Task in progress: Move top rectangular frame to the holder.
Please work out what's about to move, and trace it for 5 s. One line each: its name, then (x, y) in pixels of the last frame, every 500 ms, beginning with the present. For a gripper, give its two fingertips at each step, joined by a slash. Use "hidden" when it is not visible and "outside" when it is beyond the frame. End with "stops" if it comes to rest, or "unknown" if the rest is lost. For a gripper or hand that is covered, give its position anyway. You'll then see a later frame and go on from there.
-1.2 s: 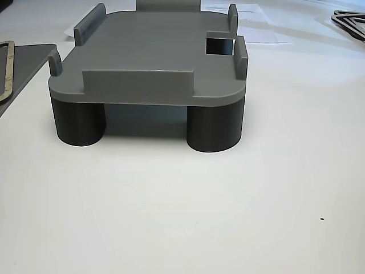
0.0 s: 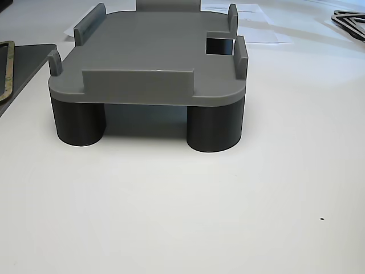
black robot gripper: outside outside (0, 27)/(28, 12) (0, 41)/(26, 29) (0, 53)/(24, 45) (1, 57)/(19, 51) (2, 59)/(15, 55) outside outside outside outside

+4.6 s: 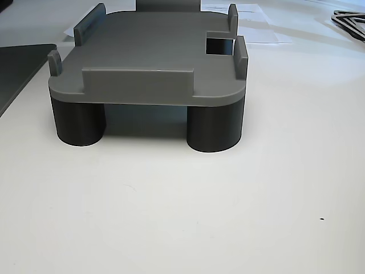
tan and black rectangular frame: hidden hidden hidden (155, 1) (159, 7) (157, 15) (155, 24) (155, 31) (155, 39) (155, 43) (155, 43)
black robot gripper: outside outside outside (76, 21)/(93, 16) (74, 36)/(90, 30) (71, 43)/(87, 37) (69, 49)/(85, 44) (68, 53)/(83, 48) outside outside outside

